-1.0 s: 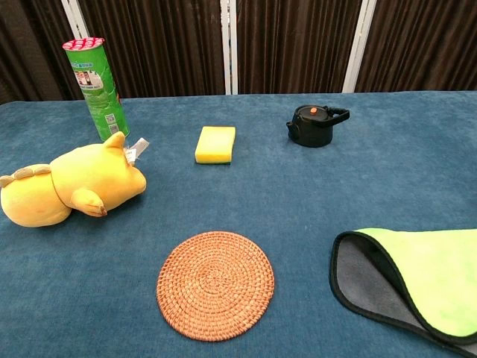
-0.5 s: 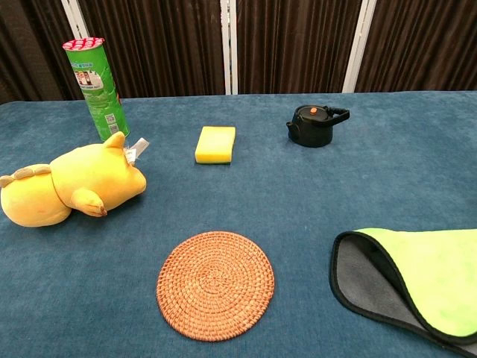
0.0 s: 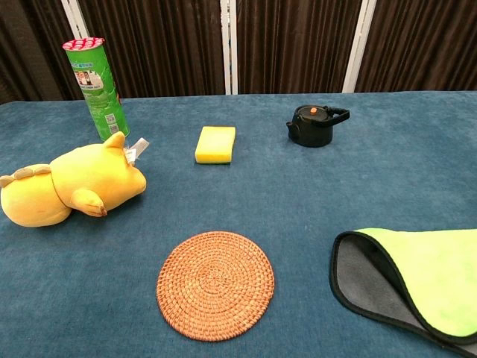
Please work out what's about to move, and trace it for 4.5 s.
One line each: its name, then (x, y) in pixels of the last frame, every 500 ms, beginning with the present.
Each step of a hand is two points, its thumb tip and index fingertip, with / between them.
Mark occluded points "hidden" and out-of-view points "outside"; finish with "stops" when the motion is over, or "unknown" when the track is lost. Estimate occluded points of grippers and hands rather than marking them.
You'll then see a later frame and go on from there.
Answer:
yellow plush toy: (75, 183) (75, 183) (75, 183) (76, 183) (81, 182) (81, 182) (79, 181) (87, 182) (78, 181) (77, 181)
left robot hand: outside outside (26, 143)/(68, 113) (62, 161)/(97, 133) (86, 168)/(121, 139) (83, 164)/(119, 135) (59, 163)/(95, 135) (95, 168)/(130, 139) (86, 149)/(125, 117) outside

